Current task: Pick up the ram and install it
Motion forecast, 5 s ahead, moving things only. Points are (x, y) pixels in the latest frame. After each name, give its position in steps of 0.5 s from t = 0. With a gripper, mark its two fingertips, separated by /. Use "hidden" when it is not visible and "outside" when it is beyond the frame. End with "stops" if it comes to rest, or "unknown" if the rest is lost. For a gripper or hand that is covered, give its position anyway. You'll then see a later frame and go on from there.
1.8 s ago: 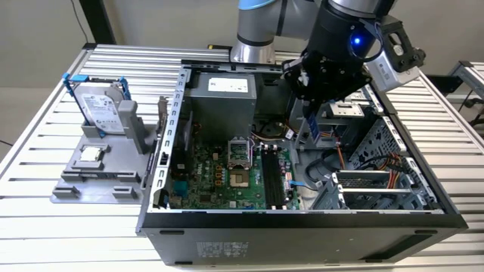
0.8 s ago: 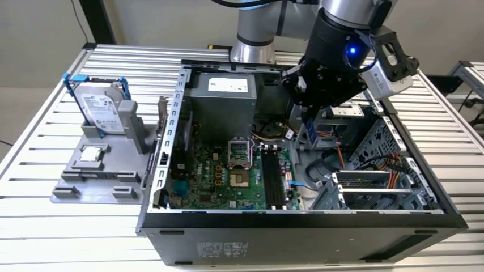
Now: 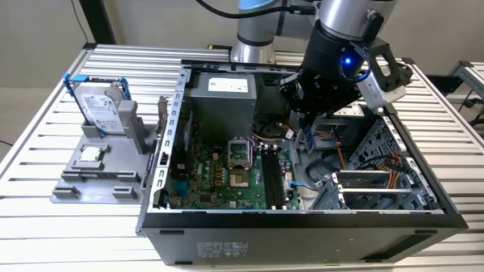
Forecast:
blue RAM stick: (308, 133) (307, 134) (307, 136) (306, 139) (304, 141) (301, 145) (298, 148) (296, 151) (295, 154) (294, 157) (293, 160)
gripper: (305, 125)/(305, 125) (304, 129)/(304, 129) (304, 131)/(304, 131) (303, 133)/(303, 133) (302, 136)/(302, 136) (299, 139)/(299, 139) (296, 142)/(296, 142) (295, 145)/(295, 145) (294, 148)/(294, 148) (293, 152)/(293, 152) (292, 154)/(292, 154)

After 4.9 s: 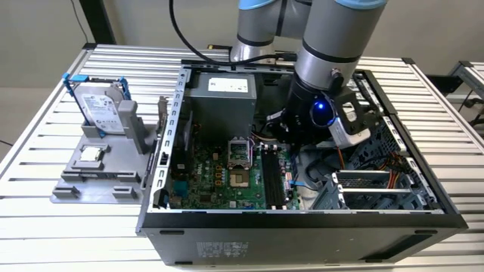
blue RAM stick: (293, 159) (292, 161) (291, 164) (290, 166) (289, 168) (288, 170) (287, 172) (286, 173) stops
gripper: (292, 154)/(292, 154) (291, 155)/(291, 155) (291, 159)/(291, 159) (290, 161)/(290, 161) (289, 163)/(289, 163) (287, 166)/(287, 166) (287, 169)/(287, 169) (286, 171)/(286, 171) stops

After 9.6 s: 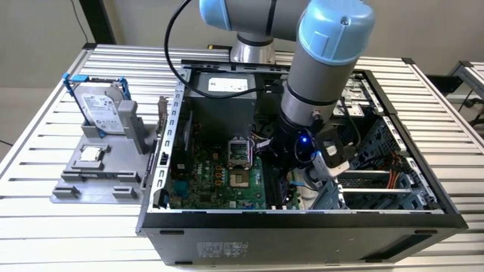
gripper: (281, 176)/(281, 176) (281, 177)/(281, 177) (281, 177)/(281, 177) (303, 174)/(261, 172) (304, 172)/(262, 170) (305, 168)/(263, 166) (306, 166)/(263, 164) (308, 162)/(264, 160) (309, 161)/(264, 158) (309, 160)/(265, 158) (285, 163)/(285, 163)

